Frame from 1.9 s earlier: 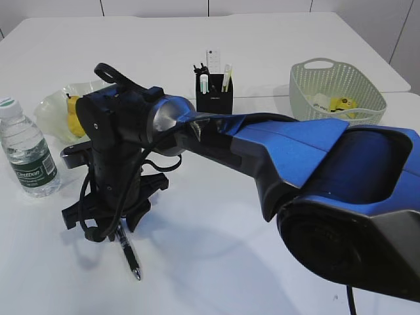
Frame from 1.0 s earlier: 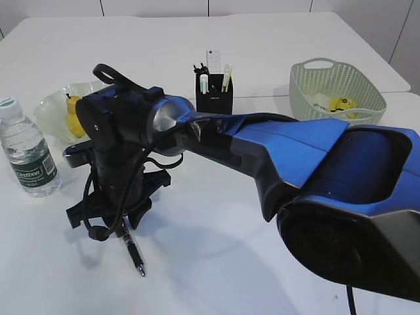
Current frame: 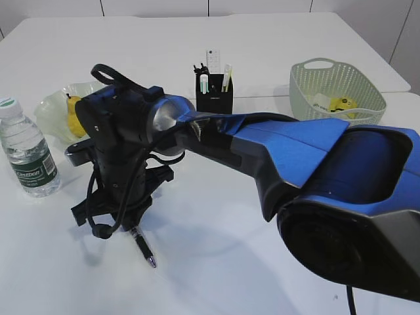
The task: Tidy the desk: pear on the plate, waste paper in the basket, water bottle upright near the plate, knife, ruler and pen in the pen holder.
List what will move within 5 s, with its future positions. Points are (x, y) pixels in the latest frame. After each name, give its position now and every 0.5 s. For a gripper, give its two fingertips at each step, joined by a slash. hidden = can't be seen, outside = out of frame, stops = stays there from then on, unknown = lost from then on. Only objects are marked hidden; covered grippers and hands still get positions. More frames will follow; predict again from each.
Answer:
black pen: (131, 226) (130, 215) (126, 196) (121, 169) (128, 149) (145, 122) (166, 100) (185, 79) (198, 53) (204, 25) (216, 5)
robot's right gripper: (131, 223)/(137, 219) (136, 217)/(142, 214) (123, 194)/(129, 191) (117, 166)/(123, 163) (123, 146)/(130, 143) (145, 116)/(151, 114) (158, 105)/(164, 102) (181, 73)/(187, 70) (194, 43)/(200, 41) (201, 10)/(207, 8) outside

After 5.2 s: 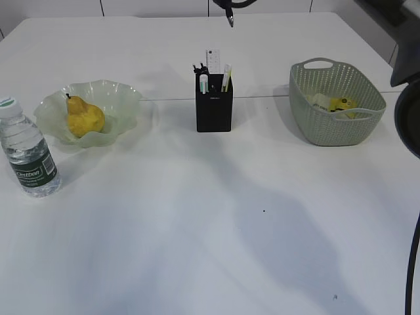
black pen: (224, 0) (241, 0) (240, 6) (233, 14) (231, 14) (228, 20) (225, 22) (223, 27) (220, 35) (221, 26) (232, 21)
robot's left gripper: outside outside outside outside outside outside outside outside outside outside/(8, 36) (1, 40)/(12, 41)
robot's right gripper: outside outside outside (231, 3)/(236, 2) outside (224, 11)/(229, 10) (221, 8)/(226, 7) (219, 12)/(224, 10) (222, 25)/(226, 24) (223, 21)/(228, 20) (234, 10)/(239, 8)

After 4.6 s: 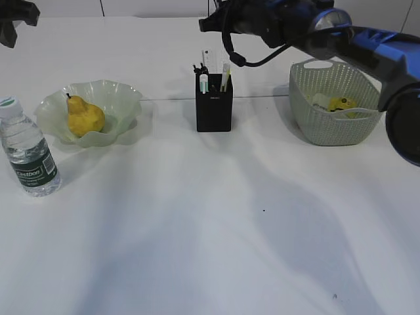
black pen: (222, 23) (234, 21) (234, 21) (226, 25) (221, 32) (219, 36) (218, 40) (218, 45) (216, 62) (213, 90) (213, 95)
robot's left gripper: outside/(8, 37) (2, 41)/(14, 42) (3, 41)/(15, 42) (3, 42)/(15, 42) (3, 42)/(15, 43) (3, 42)/(15, 43) (3, 42)/(15, 43) outside/(12, 41) outside/(12, 41) outside/(8, 41) outside
robot's right gripper: (224, 14)/(229, 12) (237, 9)/(242, 8) (233, 12)/(238, 10) (226, 16)/(231, 15) (221, 22)/(226, 21) (220, 29)/(224, 28) (219, 43)/(223, 41) (218, 44)/(223, 42) (216, 44)/(225, 42) (212, 47)/(221, 44) (218, 26)/(228, 22)

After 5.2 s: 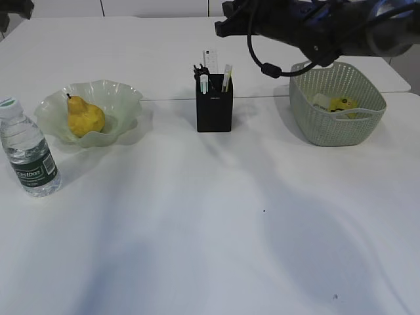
robot's left gripper: outside/(1, 20) outside outside outside outside stops
robot's right gripper: (228, 9)/(238, 5) outside outside outside outside outside outside stops

